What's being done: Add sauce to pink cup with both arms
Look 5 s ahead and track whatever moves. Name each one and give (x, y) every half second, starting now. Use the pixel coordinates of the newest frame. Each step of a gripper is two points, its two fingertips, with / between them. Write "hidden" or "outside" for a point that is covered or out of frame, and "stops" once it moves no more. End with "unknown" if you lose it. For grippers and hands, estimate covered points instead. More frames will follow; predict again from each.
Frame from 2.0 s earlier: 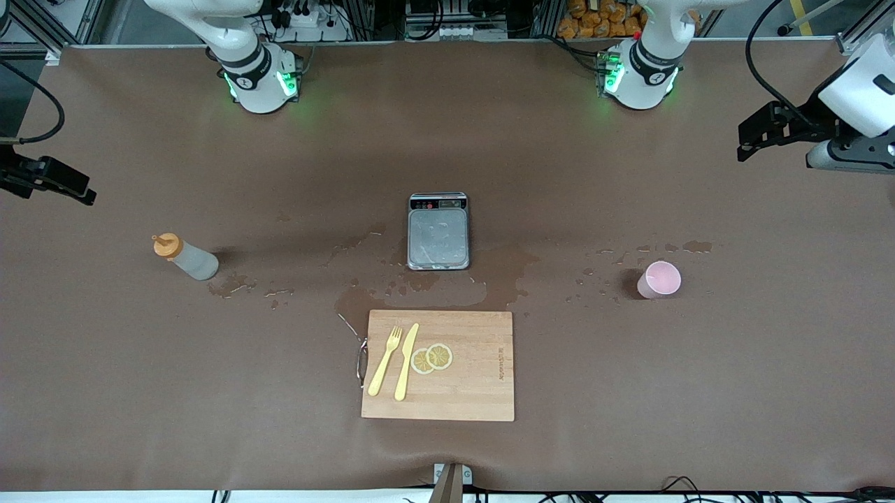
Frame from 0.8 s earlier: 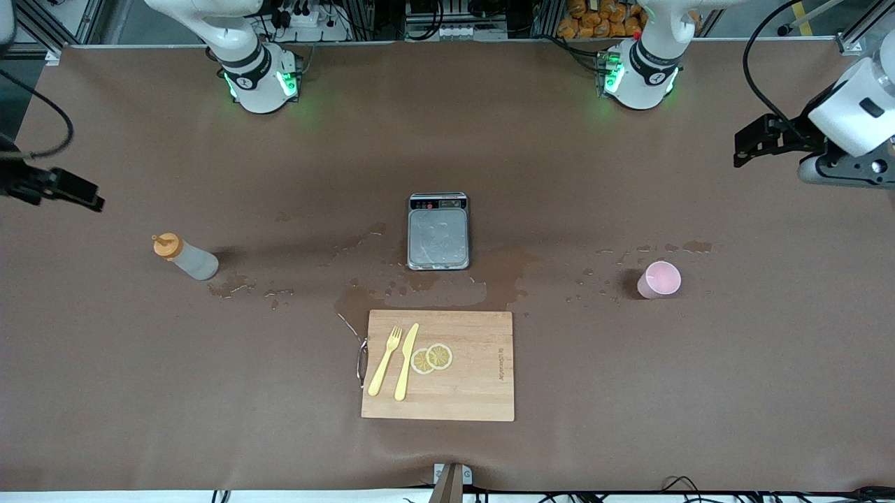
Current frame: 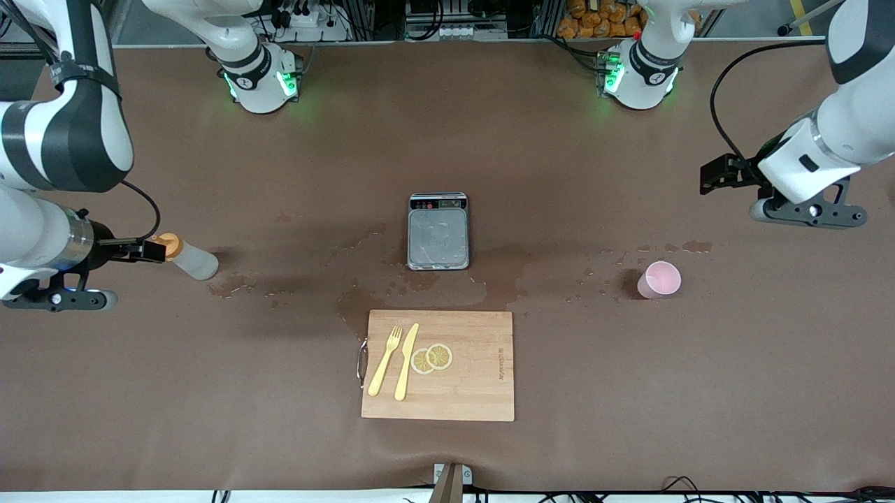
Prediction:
pink cup: (659, 279) (659, 279) (659, 279) (659, 279) (659, 279) (658, 279) (658, 279) (660, 284) (637, 281) (570, 263) (487, 229)
sauce bottle with orange cap: (187, 257) (187, 257) (187, 257) (187, 257) (187, 257) (187, 257) (187, 257) (187, 257) (188, 258) (196, 262) (205, 270)
robot's left gripper: (706, 188)/(760, 193) (687, 224)/(736, 227) (688, 243)/(733, 244) (677, 263)/(718, 264) (672, 274)/(711, 273) (665, 274)/(699, 274) (672, 276)/(679, 276) (680, 285)/(681, 285) (659, 278)/(661, 278) (587, 260)/(588, 260) (504, 222)/(506, 222)
robot's right gripper: (104, 255)/(158, 257) (87, 241)/(133, 249) (97, 243)/(132, 255) (109, 257)/(138, 273) (125, 261)/(137, 284) (155, 261)/(157, 288) (165, 245)/(167, 276) (181, 245)/(182, 276) (190, 246)/(189, 276) (202, 255)/(203, 271) (209, 265)/(211, 279)

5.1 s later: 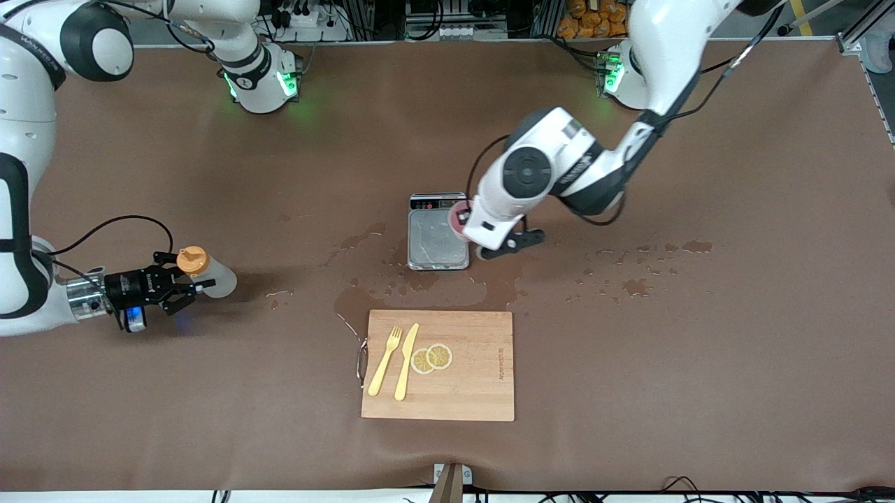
pink cup: (466, 219) (435, 216) (435, 231) stops
sauce bottle with orange cap: (207, 272) (227, 271) (237, 271) (239, 273) (259, 276) (290, 271) (319, 264) (336, 258) (361, 243) (371, 233) (364, 233)
robot's left gripper: (484, 215)/(485, 214) (450, 209)/(451, 209) (449, 224)/(450, 224) (438, 230)/(458, 222) (460, 235)/(499, 220) (558, 253)/(603, 241) (647, 232)/(697, 227) (669, 195)/(724, 194) (695, 173)/(753, 174) (700, 166)/(760, 168) (706, 151)/(768, 154)
robot's right gripper: (211, 265)/(215, 280) (231, 264)/(236, 279) (239, 264)/(244, 279) (240, 265)/(246, 280) (259, 269)/(265, 284) (284, 266)/(289, 282) (314, 260)/(319, 276) (325, 250)/(329, 265) (344, 237)/(347, 252) (351, 227)/(354, 242) (333, 222)/(336, 237)

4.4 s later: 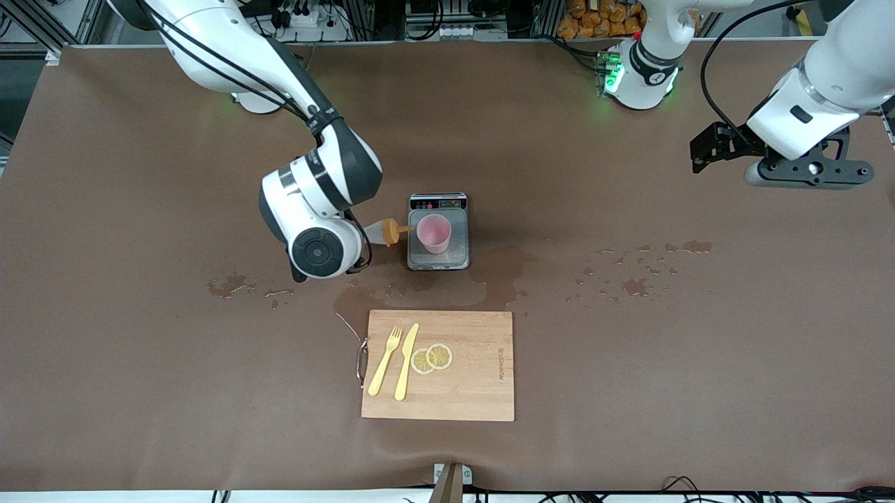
sauce bottle with orange cap: (372, 233) (365, 233) (358, 232) (365, 231) (381, 228) (388, 227) (393, 226) (398, 225) (382, 230) (357, 239) (308, 243)
robot's left gripper: (698, 167)/(757, 169) (708, 152)/(769, 154) stops
robot's right gripper: (351, 228)/(354, 243) (336, 223)/(339, 238) (327, 223)/(330, 239) (336, 229)/(338, 245) (352, 225)/(353, 241) (348, 228)/(349, 243) (348, 227)/(349, 242) (351, 226)/(352, 242) (349, 228)/(351, 243) (333, 234)/(335, 249) (298, 238)/(303, 255)

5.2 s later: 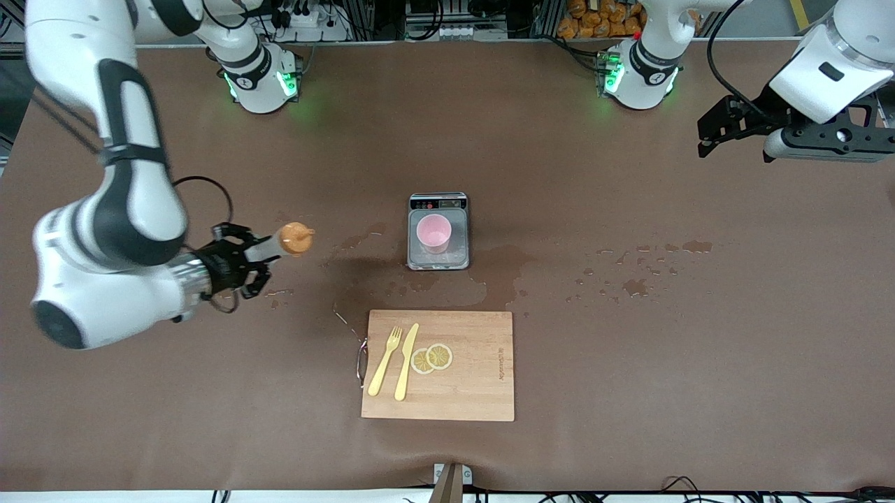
sauce bottle with orange cap: (281, 243) (208, 250) (195, 253) (182, 256) (180, 258) (184, 262) (185, 270) stops
robot's right gripper: (272, 238)/(278, 254) (209, 244)/(216, 259) (185, 253)/(191, 266) (179, 254)/(182, 265) (185, 254)/(188, 265) (186, 253)/(191, 270) (179, 253)/(185, 276) (147, 252)/(156, 278) (132, 252)/(152, 274) (152, 245)/(191, 258) (162, 258)/(203, 266)

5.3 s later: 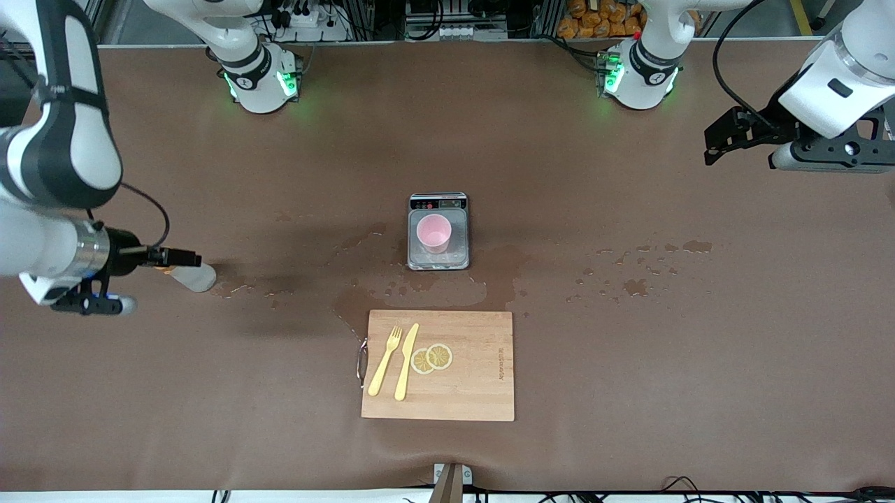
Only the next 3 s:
robot's right gripper: (157, 259)/(198, 261) (129, 229)/(176, 228) (106, 237)/(158, 235) (101, 232)/(154, 231) stops

